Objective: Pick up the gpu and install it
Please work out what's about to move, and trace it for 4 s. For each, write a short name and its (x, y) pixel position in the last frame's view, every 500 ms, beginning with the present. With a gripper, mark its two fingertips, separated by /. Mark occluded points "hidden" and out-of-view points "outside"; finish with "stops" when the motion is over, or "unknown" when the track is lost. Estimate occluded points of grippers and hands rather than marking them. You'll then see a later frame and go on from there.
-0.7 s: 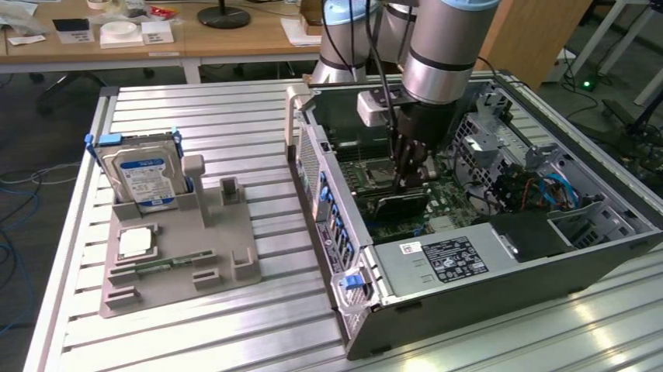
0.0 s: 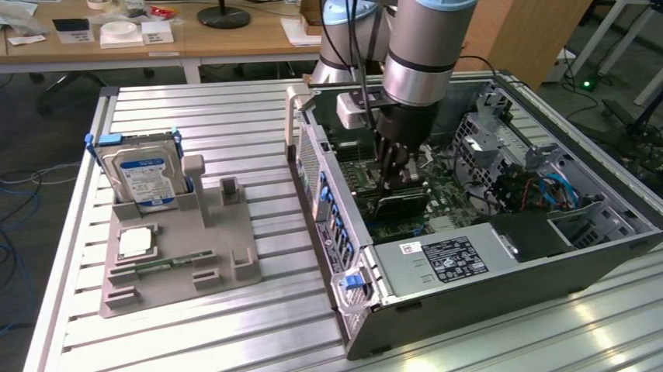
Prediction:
gripper: (384, 195)/(384, 195) (376, 196)/(376, 196) (371, 197)/(371, 197) (370, 198)/(370, 198) (369, 202)/(369, 202) (369, 203)/(369, 203) (370, 197)/(371, 198) (373, 196)/(373, 196) (386, 194)/(386, 194)

